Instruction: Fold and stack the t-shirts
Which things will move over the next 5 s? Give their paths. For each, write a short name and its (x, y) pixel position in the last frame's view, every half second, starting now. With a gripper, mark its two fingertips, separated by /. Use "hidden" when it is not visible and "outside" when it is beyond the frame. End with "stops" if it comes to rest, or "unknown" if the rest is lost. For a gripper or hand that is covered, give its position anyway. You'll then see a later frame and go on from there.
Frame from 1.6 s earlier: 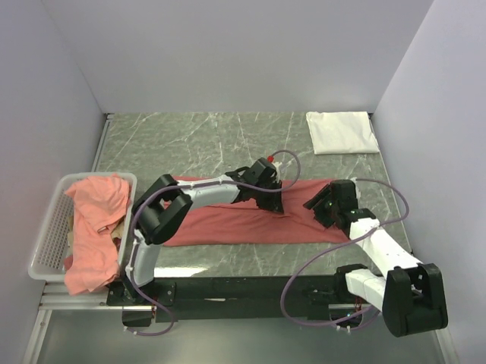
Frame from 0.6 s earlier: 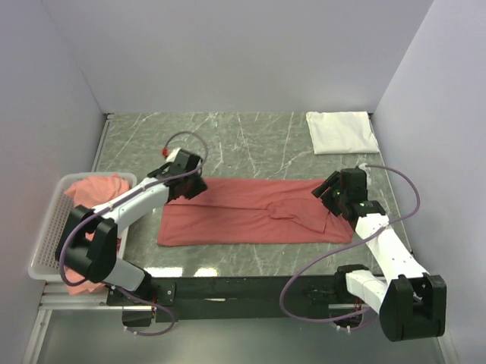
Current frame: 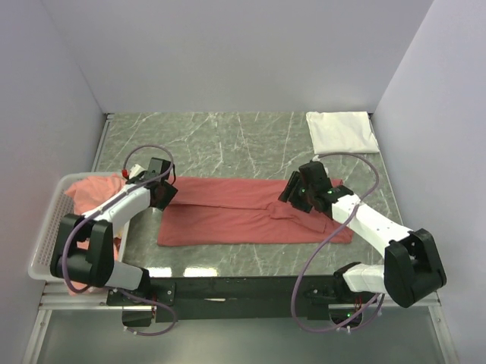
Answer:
robot's left gripper: (166, 203)/(172, 195) (170, 203)/(173, 199) (172, 198)/(172, 198) (169, 200)/(172, 195) (169, 205)/(173, 200) (168, 206)/(172, 198) (167, 205)/(169, 202) (168, 203)/(168, 202) (165, 197)/(168, 193) (180, 203)/(180, 202) (196, 211)/(196, 211)
robot's right gripper: (279, 198)/(293, 204) (257, 203)/(271, 206) (255, 206)/(269, 209) (256, 201)/(268, 204) (264, 204)/(274, 204) (263, 205)/(275, 205) (263, 206)/(274, 206) (262, 206)/(273, 206) (273, 192)/(288, 196) (296, 200)/(311, 210) (294, 201)/(308, 210)

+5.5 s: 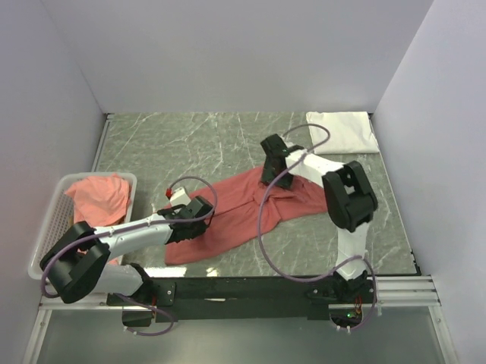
dusty red t-shirt: (241, 212) (233, 216) (231, 210) (231, 207) (230, 207) (230, 200) (227, 190) (225, 186) (225, 186) (225, 186) (229, 189)
robot's left gripper: (202, 227)/(202, 227) (220, 238)/(221, 238) (216, 173)/(221, 171) (229, 140)/(239, 139) (237, 143)/(250, 142) (244, 139)/(244, 139) (206, 131)/(206, 131) (186, 142)/(197, 129) (170, 219)/(179, 209) (176, 243)/(185, 233) (197, 253)/(198, 252)
robot's right gripper: (266, 184)/(281, 188) (245, 163)/(261, 160) (273, 142)/(291, 146) (287, 165)/(295, 169) (289, 158)/(294, 161) (279, 139)/(291, 145) (278, 131)/(295, 139) (275, 163)/(293, 169) (260, 229)/(276, 231) (251, 249)/(258, 250) (269, 248)/(271, 248)

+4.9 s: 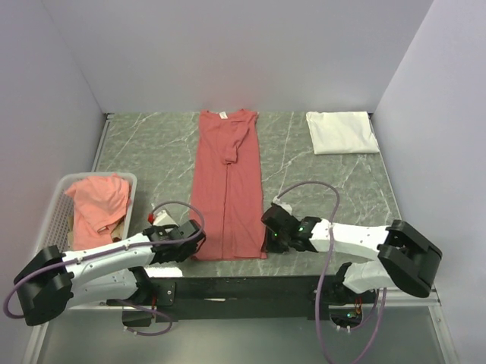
robot's left gripper: (191, 249)/(192, 248) (194, 263)/(207, 255) (186, 249)/(199, 238) (180, 233)/(192, 222) (180, 232)/(192, 222) (180, 233)/(193, 223) (180, 234)/(193, 224) (180, 234)/(193, 224) (182, 234)/(194, 224) (185, 238)/(197, 229) (189, 254)/(202, 246)
robot's right gripper: (262, 249)/(264, 249) (268, 253)/(280, 253) (251, 247)/(261, 246) (238, 257)/(245, 255) (237, 259)/(240, 258) (227, 260)/(236, 258) (227, 264)/(234, 263) (226, 257)/(226, 257) (234, 256)/(234, 256) (238, 262)/(238, 262) (245, 265)/(245, 265)

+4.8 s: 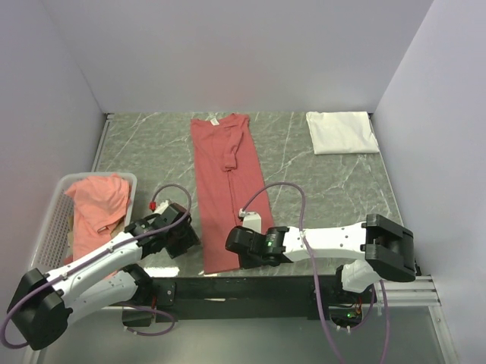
robot's left gripper: (187, 249)/(199, 240) (197, 258)/(209, 252) (211, 266)/(213, 265) (212, 267)/(212, 267) (211, 270)/(211, 270) stops
robot's right gripper: (243, 263)/(243, 263) (246, 266)/(246, 266) (246, 263)/(247, 263) (242, 261)/(253, 260) (274, 249)/(282, 249) (260, 256)/(267, 255) (247, 266)/(255, 264) (247, 267)/(252, 266) (250, 266)/(250, 266) (245, 267)/(245, 267) (255, 259)/(269, 258)

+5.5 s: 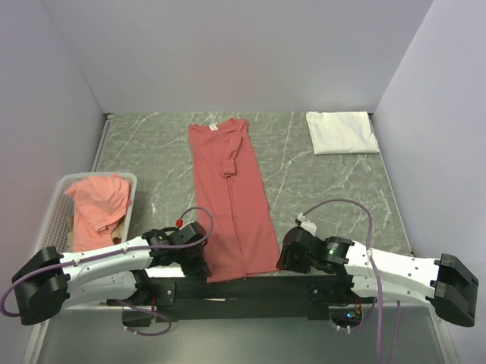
dusty red t-shirt: (232, 201) (232, 198) (229, 182) (227, 174) stops
robot's left gripper: (210, 273)/(210, 273) (211, 272)/(211, 272) (214, 215)/(214, 215) (206, 192)/(206, 192) (203, 184)/(203, 184) (202, 180)/(202, 180) (193, 182)/(199, 174) (199, 175)/(199, 175) (206, 175)/(206, 175) (200, 175)/(200, 175) (204, 183)/(206, 182)
robot's right gripper: (277, 266)/(287, 268) (278, 264)/(278, 264) (254, 210)/(254, 210) (252, 180)/(252, 180) (253, 171)/(253, 171) (254, 170)/(254, 170) (250, 167)/(258, 170) (246, 169)/(255, 171) (237, 171)/(244, 173) (244, 165)/(252, 167) (242, 180)/(251, 182)

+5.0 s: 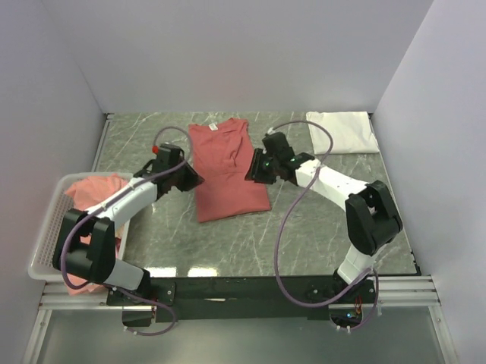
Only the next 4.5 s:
dusty red t-shirt: (227, 171) (227, 171) (228, 171) (231, 174) (231, 174) (231, 174) (237, 188) (238, 198) stops
robot's left gripper: (201, 181)/(203, 179) (218, 210)/(218, 210) (204, 211)/(206, 210) (195, 226)/(202, 218) (207, 230)/(213, 223) (211, 225)/(212, 225) (203, 233)/(203, 233) (199, 249)/(199, 249) stops
robot's right gripper: (245, 178)/(254, 180) (242, 205)/(250, 206) (256, 205)/(264, 207) (267, 208)/(278, 211) (272, 208)/(281, 211) (274, 209)/(275, 209) (279, 229)/(279, 229) (277, 245)/(277, 245) (276, 244)/(283, 246) (274, 250)/(281, 253)

